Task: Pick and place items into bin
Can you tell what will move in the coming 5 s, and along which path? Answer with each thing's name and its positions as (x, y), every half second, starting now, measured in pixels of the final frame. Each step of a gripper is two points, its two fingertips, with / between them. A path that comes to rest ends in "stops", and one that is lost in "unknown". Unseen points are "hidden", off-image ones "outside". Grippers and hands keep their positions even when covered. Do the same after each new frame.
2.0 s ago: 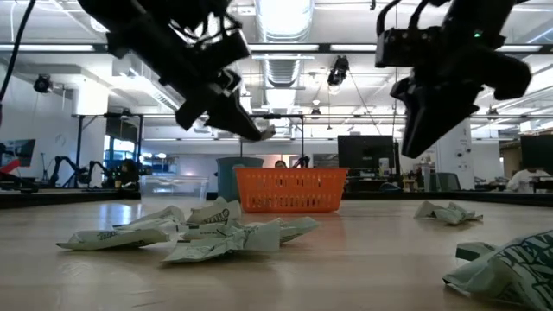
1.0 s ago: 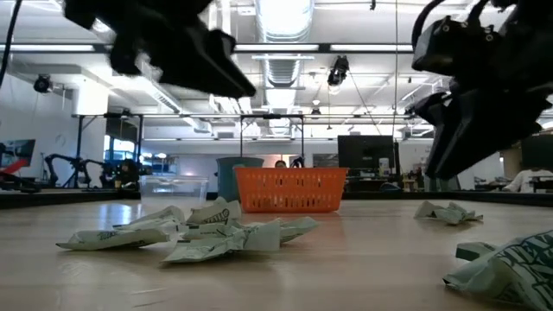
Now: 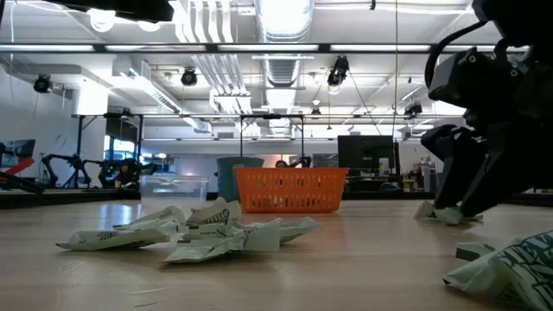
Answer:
crumpled tea wrapper: (455, 214) (451, 208) (404, 159) (331, 107) (309, 120) hidden hidden hidden hidden hidden hidden
robot's left gripper: (171, 16)/(143, 9) (171, 16)/(142, 9) (170, 17)/(141, 10) (161, 45)/(134, 40) (161, 46)/(134, 41) (162, 49)/(136, 44) (165, 162)/(138, 165) (170, 194)/(153, 193) (176, 211)/(161, 212) (176, 222)/(164, 222) (164, 220)/(164, 220)
robot's right gripper: (462, 216)/(439, 212) (446, 213)/(440, 212) (392, 157)/(392, 157) (308, 103)/(308, 103) (303, 119)/(303, 119) (299, 121)/(301, 120) (323, 100)/(320, 100) (340, 53)/(335, 57) (340, 55)/(335, 58) (343, 60)/(338, 63) (346, 66)/(342, 68)

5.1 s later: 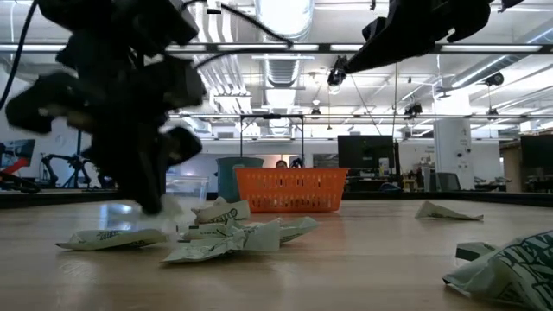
crumpled tea wrapper: (445, 212) (445, 212) (445, 212) (445, 212) (446, 212) (448, 212) (442, 205) (378, 147) hidden hidden hidden
robot's left gripper: (159, 210)/(158, 210) (236, 113)/(236, 113) (268, 142)/(268, 142) (267, 144)/(269, 149) (240, 80)/(239, 82) (200, 39)/(193, 36) (198, 37)/(191, 34) (197, 39)/(190, 37) (190, 58)/(182, 58) (189, 62)/(179, 61) (188, 88)/(175, 89)
robot's right gripper: (349, 70)/(345, 72) (368, 96)/(364, 98) (369, 99)/(366, 100) (397, 133)/(393, 135) (427, 193)/(418, 192) (437, 221)/(426, 216) (429, 213)/(429, 213) (358, 135)/(358, 135) (303, 125)/(303, 125) (292, 148)/(292, 148) (295, 138)/(296, 136)

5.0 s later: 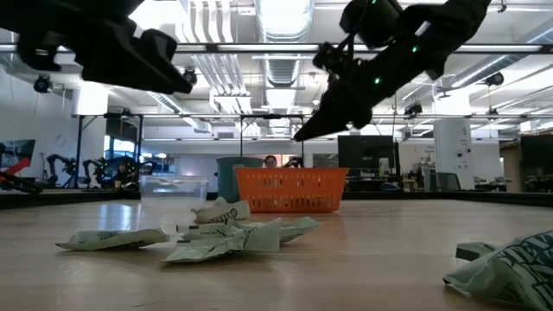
crumpled tea wrapper: (218, 208) (218, 208) (218, 208) (218, 208) (218, 208) (218, 208) (220, 209) (228, 171) (248, 139) (276, 155) hidden
robot's left gripper: (188, 88)/(175, 89) (178, 159)/(161, 161) (196, 196)/(183, 203) (201, 199)/(188, 207) (205, 204)/(192, 211) (201, 207)/(197, 210) (201, 207)/(201, 207) (199, 169)/(199, 169) (234, 130)/(234, 130) (257, 154)/(257, 154) (261, 149)/(259, 154)
robot's right gripper: (295, 138)/(296, 136) (326, 74)/(324, 75) (337, 56)/(334, 58) (337, 57)/(334, 58) (338, 58)/(335, 59) (337, 58)/(335, 59) (339, 62)/(337, 63) (340, 64)/(338, 65) (344, 70)/(342, 71) (346, 74)/(344, 74) (354, 81)/(352, 83)

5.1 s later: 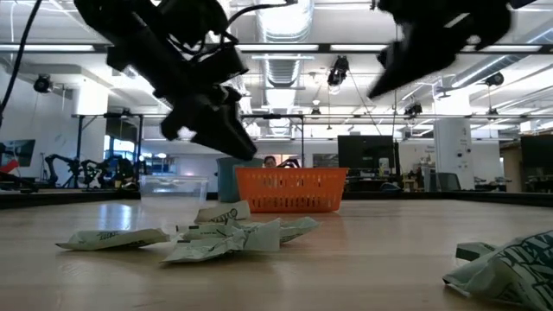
crumpled tea wrapper: hidden hidden hidden hidden hidden hidden hidden (475, 147) (354, 105) (316, 130) hidden
robot's left gripper: (252, 150)/(249, 155) (237, 140)/(232, 144) (237, 140)/(231, 144) (237, 140)/(231, 144) (236, 141)/(231, 145) (236, 141)/(230, 145) (236, 141)/(230, 145) (236, 141)/(230, 145) (236, 141)/(230, 145) (222, 153)/(215, 158) (220, 154)/(214, 158)
robot's right gripper: (376, 97)/(372, 99) (516, 163)/(510, 166) outside outside outside outside outside (463, 148)/(463, 148) (348, 107)/(348, 107) (311, 132)/(311, 132) (312, 153)/(313, 151)

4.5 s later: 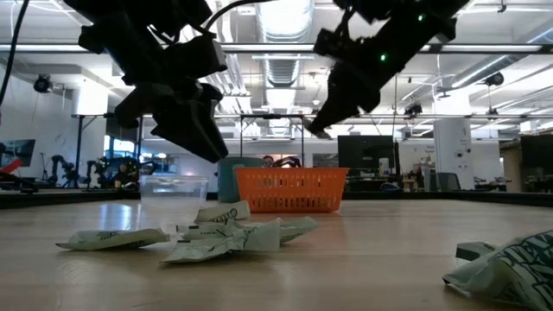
crumpled tea wrapper with logo: (223, 213) (223, 213) (223, 213) (223, 213) (223, 213) (226, 213) (226, 210) (223, 205) (223, 187) (249, 145) (272, 133)
robot's left gripper: (222, 153)/(215, 158) (220, 154)/(214, 158) (207, 165)/(202, 162) (195, 179)/(186, 180) (207, 190)/(199, 193) (210, 213)/(201, 219) (211, 214)/(203, 220) (204, 218)/(204, 218) (201, 191)/(201, 191) (227, 146)/(227, 146) (261, 137)/(261, 137)
robot's right gripper: (311, 132)/(311, 132) (312, 153)/(313, 151) (313, 145)/(316, 141) (338, 102)/(338, 103) (355, 85)/(353, 87) (357, 90)/(355, 91) stops

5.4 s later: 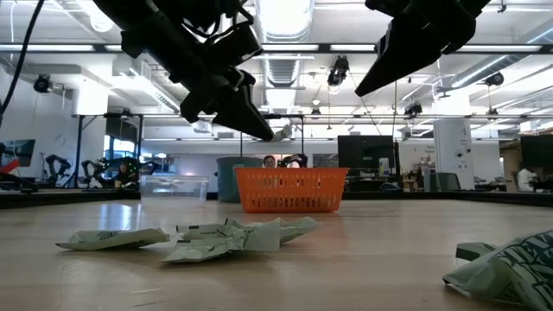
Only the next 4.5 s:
robot's left gripper: (266, 136)/(266, 136) (259, 137)/(257, 143) (237, 140)/(232, 145) (229, 145)/(224, 151) (227, 147)/(222, 152) (223, 149)/(218, 154) stops
robot's right gripper: (359, 94)/(357, 95) (382, 106)/(378, 109) (541, 94)/(525, 104) outside outside outside outside outside outside outside

